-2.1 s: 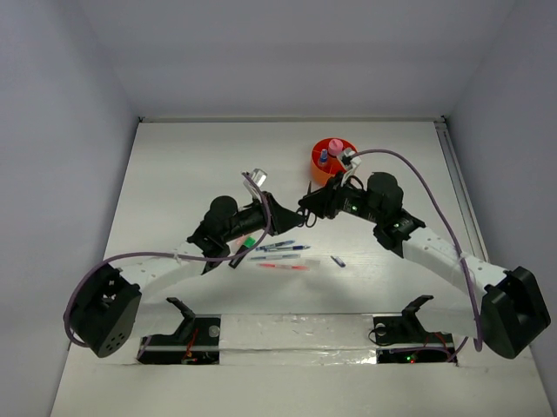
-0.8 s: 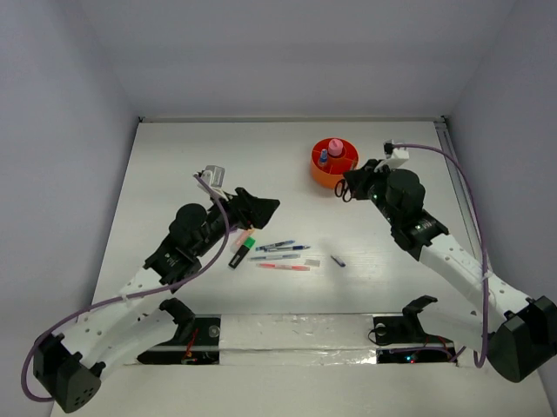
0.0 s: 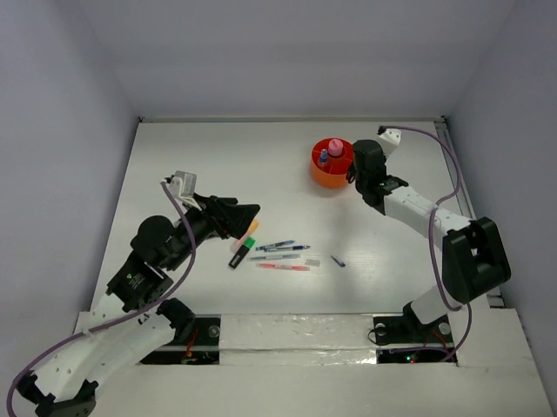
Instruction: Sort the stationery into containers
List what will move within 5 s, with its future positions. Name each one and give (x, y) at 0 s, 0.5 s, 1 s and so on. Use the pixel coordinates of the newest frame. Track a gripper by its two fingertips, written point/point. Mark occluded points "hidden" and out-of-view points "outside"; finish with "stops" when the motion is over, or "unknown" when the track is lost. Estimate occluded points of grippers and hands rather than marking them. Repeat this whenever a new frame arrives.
left gripper: (259, 205)/(259, 209) (248, 206)/(247, 210) (249, 207)/(248, 210) (250, 207)/(249, 211) stops
right gripper: (352, 163)/(357, 167) (346, 159)/(352, 162) (343, 158)/(348, 162) (343, 159)/(349, 162) (344, 160)/(350, 163) (332, 173)/(341, 177) (319, 187)/(331, 191) (320, 183)/(335, 188) (323, 177)/(339, 184) (328, 175)/(344, 182) (338, 169)/(354, 177)

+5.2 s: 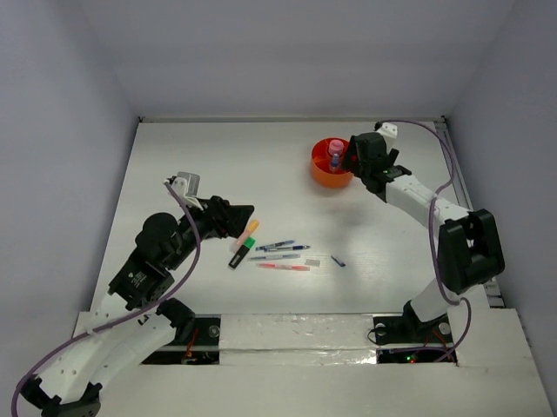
pink highlighter with yellow cap: (245, 235) (245, 235) (245, 235) (245, 235) (245, 235) (245, 235) (245, 232) (278, 186) (308, 148) (320, 142) (321, 150)
left gripper: (254, 206)/(253, 210) (251, 215)/(250, 220) (250, 226)/(255, 232) (250, 226)/(262, 233) (249, 222)/(265, 230) (246, 224)/(261, 229) (242, 223)/(253, 225) (274, 173)/(283, 174) (304, 133)/(312, 133) (316, 126)/(324, 126) (314, 133)/(325, 134)
right gripper: (343, 167)/(359, 175) (335, 181)/(344, 187) (323, 203)/(328, 207) (318, 209)/(322, 213) (318, 207)/(322, 211) (319, 206)/(322, 210) (319, 206)/(322, 209) (331, 202)/(333, 206) (339, 199)/(342, 204) stops

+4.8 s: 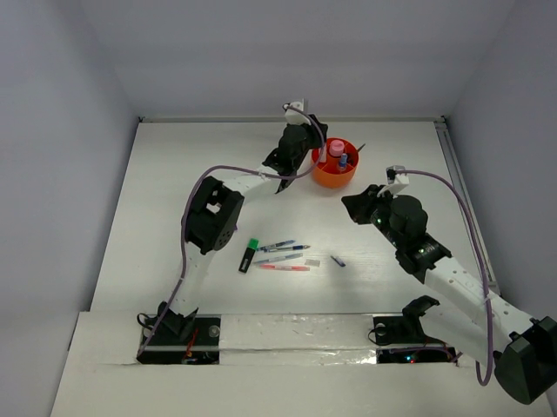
green-capped black highlighter: (249, 255) (249, 255) (249, 255) (249, 255) (249, 255) (252, 244) (255, 233) hidden hidden hidden hidden
left gripper: (319, 130)/(327, 130) (309, 136)/(322, 139) (271, 181)/(286, 188) (248, 239)/(265, 247) (247, 245)/(262, 250) (249, 235)/(262, 238) (257, 217)/(268, 218) (282, 179)/(292, 181) (307, 142)/(317, 144) (315, 140)/(326, 142) (316, 146)/(328, 148)

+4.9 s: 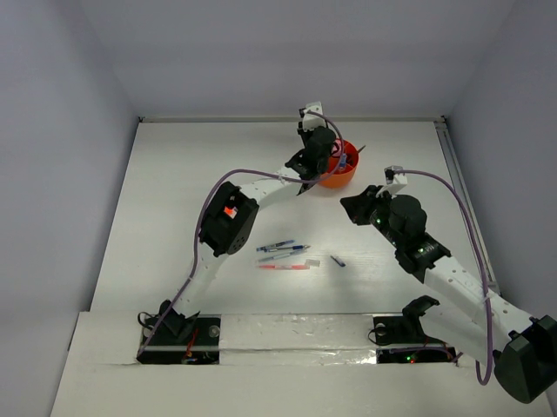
purple-capped black highlighter: hidden hidden (219, 231) hidden (219, 231) (219, 231) (223, 232) (233, 228) (253, 201) (287, 166) (319, 140)
left gripper: (317, 145)/(328, 147) (312, 148)/(330, 151) (298, 145)/(319, 152) (238, 207)/(258, 216) (232, 224)/(252, 233) (228, 224)/(246, 232) (223, 222)/(239, 229) (229, 218)/(241, 222) (249, 189)/(260, 192) (282, 155)/(292, 156) (313, 131)/(323, 131)

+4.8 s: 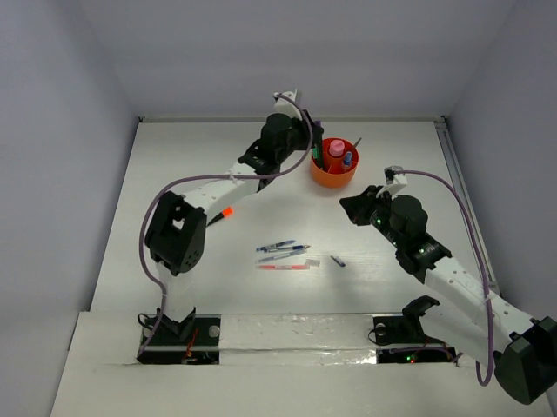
purple-capped black highlighter: (319, 139) (320, 141) hidden hidden hidden (323, 155) stops
orange-capped black highlighter: (217, 217) hidden (217, 217) (217, 217) (217, 217) (217, 217) (217, 217) (217, 216) (219, 215) (224, 213) (268, 182)
left gripper: (313, 130)/(323, 130) (313, 132)/(323, 133) (315, 141)/(325, 142) (307, 150)/(331, 148) (278, 168)/(306, 167) (239, 195)/(260, 198) (224, 211)/(244, 217) (216, 210)/(237, 217) (216, 205)/(234, 211) (221, 203)/(234, 206) (264, 167)/(274, 169)

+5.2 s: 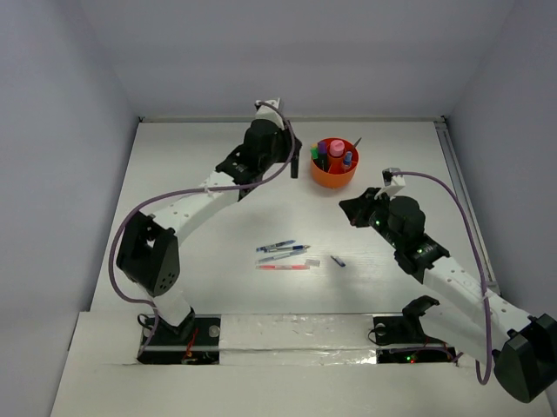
orange-capped black highlighter: (295, 162) (317, 149) (321, 142) hidden hidden hidden (326, 157) (325, 157) (325, 157) hidden hidden
left gripper: (291, 144)/(301, 145) (310, 133)/(319, 134) (315, 134)/(326, 134) (312, 140)/(327, 139) (305, 145)/(330, 144) (298, 151)/(333, 149) (292, 156)/(336, 154) (276, 175)/(302, 175) (261, 195)/(268, 195) (259, 202)/(265, 203) (256, 209)/(262, 211)
right gripper: (339, 202)/(342, 206) (341, 201)/(344, 205) (341, 201)/(343, 205) (342, 201)/(344, 206) (343, 200)/(346, 204) (345, 199)/(347, 203) (346, 198)/(349, 202) (335, 186)/(344, 190) (324, 174)/(339, 178) (319, 168)/(333, 174) (314, 162)/(328, 169)

